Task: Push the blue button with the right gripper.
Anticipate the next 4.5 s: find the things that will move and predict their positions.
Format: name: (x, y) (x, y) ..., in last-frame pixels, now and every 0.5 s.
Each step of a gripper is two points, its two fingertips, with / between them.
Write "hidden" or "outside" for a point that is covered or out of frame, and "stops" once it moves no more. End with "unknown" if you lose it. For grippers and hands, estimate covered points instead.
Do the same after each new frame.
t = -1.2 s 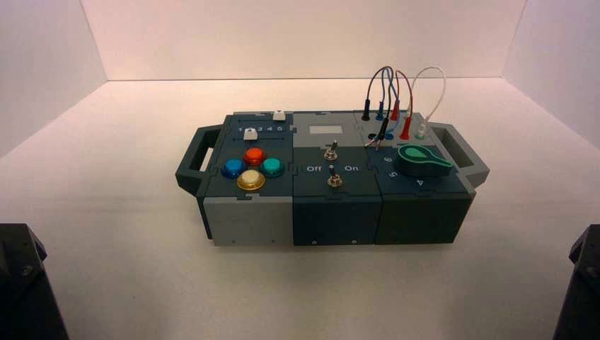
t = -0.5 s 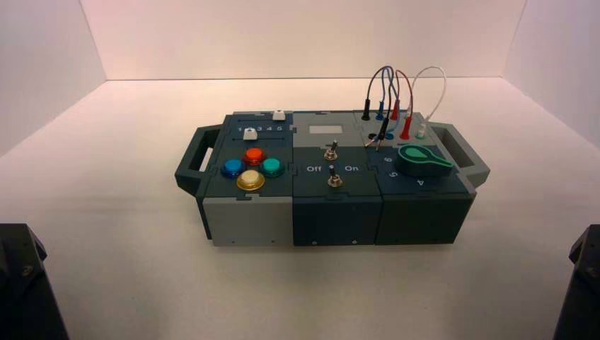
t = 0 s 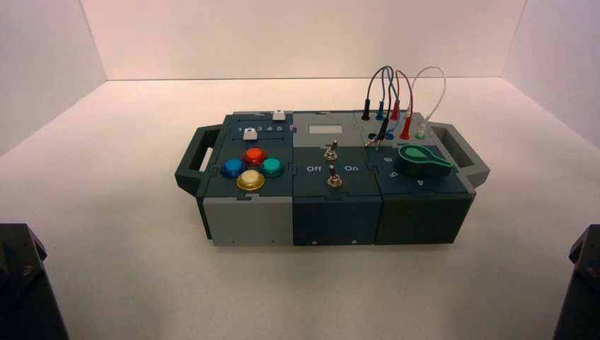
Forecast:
robot's left gripper: outside outside outside (96, 31)/(96, 31) (107, 45)/(108, 45) (111, 51)/(111, 51) (114, 53)/(114, 53) (115, 49)/(115, 49) (108, 30)/(108, 30) (115, 59)/(115, 59)
robot's right gripper: outside outside (367, 18)/(368, 18) (303, 77)/(303, 77) (269, 122)/(269, 122) (241, 146)/(242, 146) (232, 161)/(233, 161) (237, 158)/(237, 158) (241, 132)/(241, 132) (242, 131)/(243, 131)

